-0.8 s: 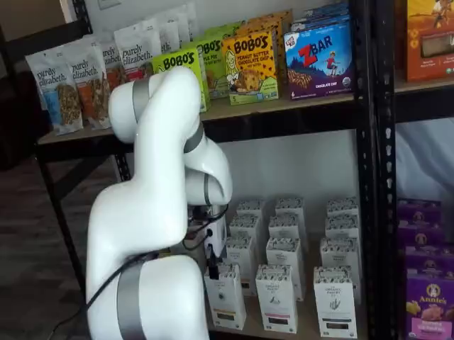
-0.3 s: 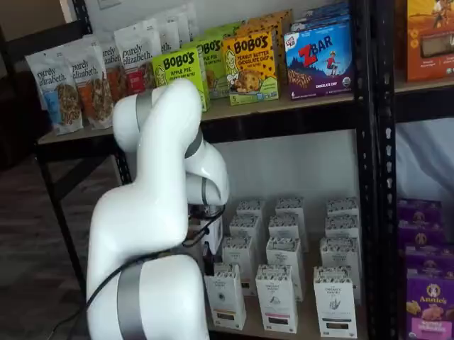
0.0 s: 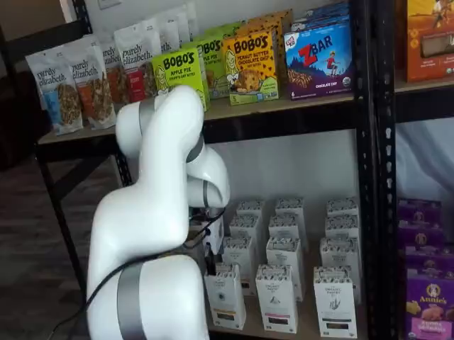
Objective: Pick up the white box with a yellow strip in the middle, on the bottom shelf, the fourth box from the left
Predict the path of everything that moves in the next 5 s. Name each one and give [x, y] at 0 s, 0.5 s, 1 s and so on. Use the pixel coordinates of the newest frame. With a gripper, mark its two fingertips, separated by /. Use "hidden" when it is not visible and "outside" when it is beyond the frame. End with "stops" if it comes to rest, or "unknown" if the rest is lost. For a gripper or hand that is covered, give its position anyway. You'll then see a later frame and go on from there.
gripper: [212, 267]/[219, 248] [217, 267]/[223, 248] [220, 268]/[227, 250] [221, 272]/[227, 254] [221, 277]/[228, 258] [222, 281]/[228, 262] [222, 282]/[227, 265] [221, 282]/[226, 267] [221, 282]/[225, 270] [220, 282]/[224, 271] [216, 286]/[220, 275]

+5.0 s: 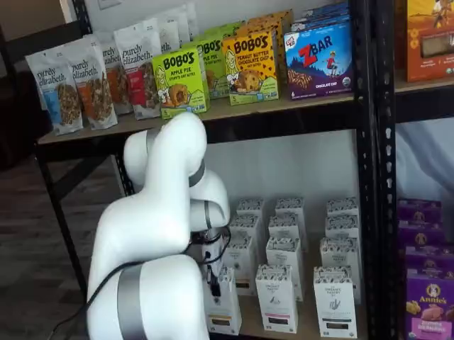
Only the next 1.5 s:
white box with yellow strip: [220, 301] [216, 307] [215, 310] [214, 312]
gripper: [216, 286]/[220, 275] [213, 291]/[217, 279] [211, 296]/[216, 284] [210, 298]/[215, 285]

